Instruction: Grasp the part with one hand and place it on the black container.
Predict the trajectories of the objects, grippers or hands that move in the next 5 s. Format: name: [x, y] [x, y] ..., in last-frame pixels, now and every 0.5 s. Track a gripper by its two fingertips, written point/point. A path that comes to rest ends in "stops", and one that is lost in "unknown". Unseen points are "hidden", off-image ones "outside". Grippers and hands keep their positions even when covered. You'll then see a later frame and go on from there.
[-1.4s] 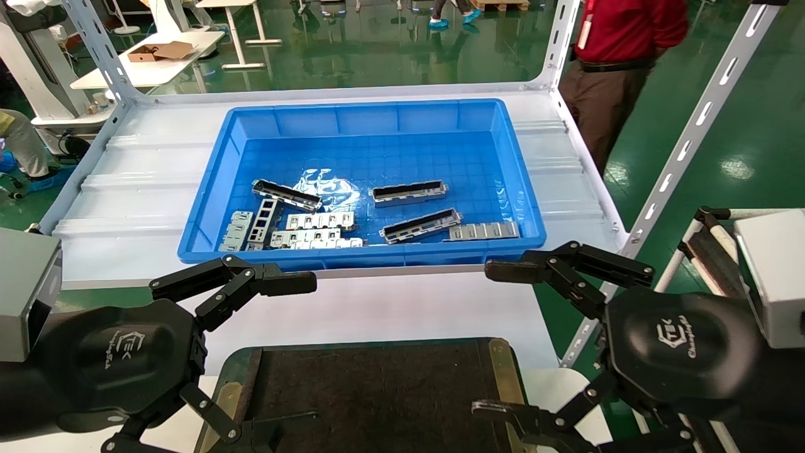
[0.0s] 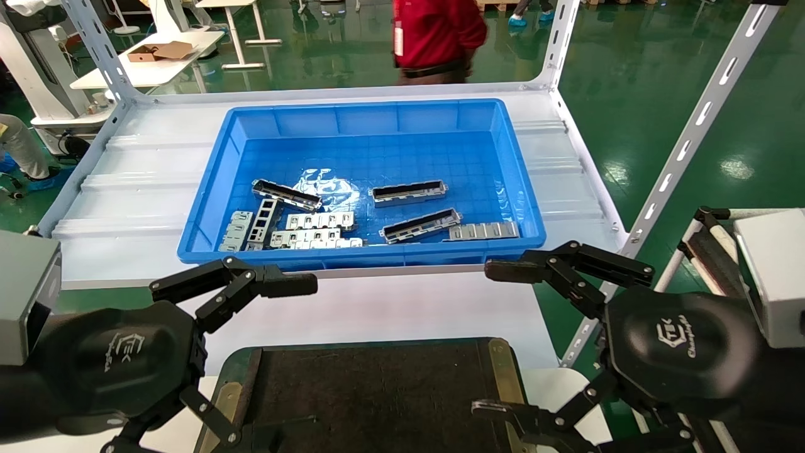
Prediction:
rectangular metal part: [409, 193] [409, 193] [409, 193] [409, 193] [409, 193] [409, 193] [409, 193] [409, 192] [409, 192] [401, 178] [399, 144]
robot's left gripper: [308, 392]/[305, 286] [330, 337]/[318, 249] [370, 257]/[347, 195] [407, 209]/[380, 163] [414, 199]/[385, 162] [400, 202]/[369, 169] [397, 209]/[366, 178] [399, 209]/[373, 184] [395, 205]/[380, 191] [389, 194]/[385, 190] [383, 152]/[381, 150]
robot's right gripper: [526, 396]/[527, 288] [526, 396]/[527, 288] [526, 396]/[527, 288] [526, 396]/[527, 288] [526, 396]/[527, 288] [526, 396]/[527, 288] [526, 396]/[527, 288] [519, 385]/[521, 294] [508, 361]/[510, 311] [504, 342]/[505, 327] [504, 337]/[505, 332]

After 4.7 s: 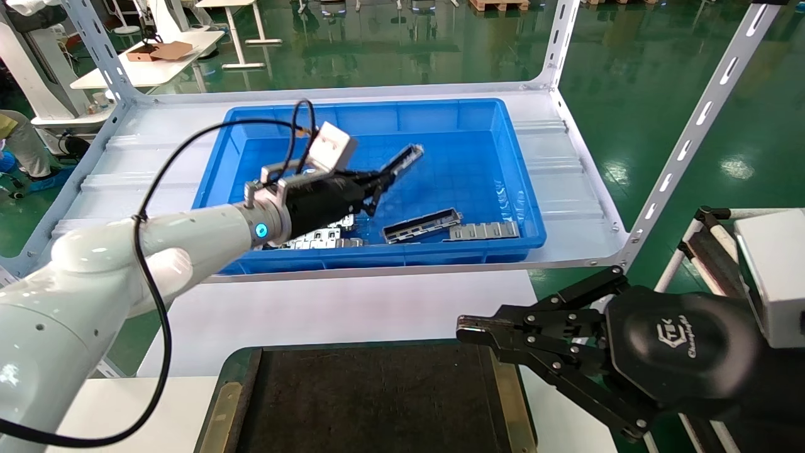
rectangular metal part: [396, 169] [401, 127] [424, 189] [452, 352] [440, 433] [408, 409] [385, 388] [373, 383] [374, 383] [379, 383] [382, 383]
robot's left gripper: [386, 179]/[383, 177] [385, 144]/[383, 142] [395, 190]/[393, 187] [405, 341]/[404, 337] [415, 451]/[414, 448] [397, 418]/[395, 417] [380, 392]/[377, 392] [370, 397]/[368, 397] [374, 397]/[371, 397] [377, 399]/[375, 399] [383, 399]/[377, 399]

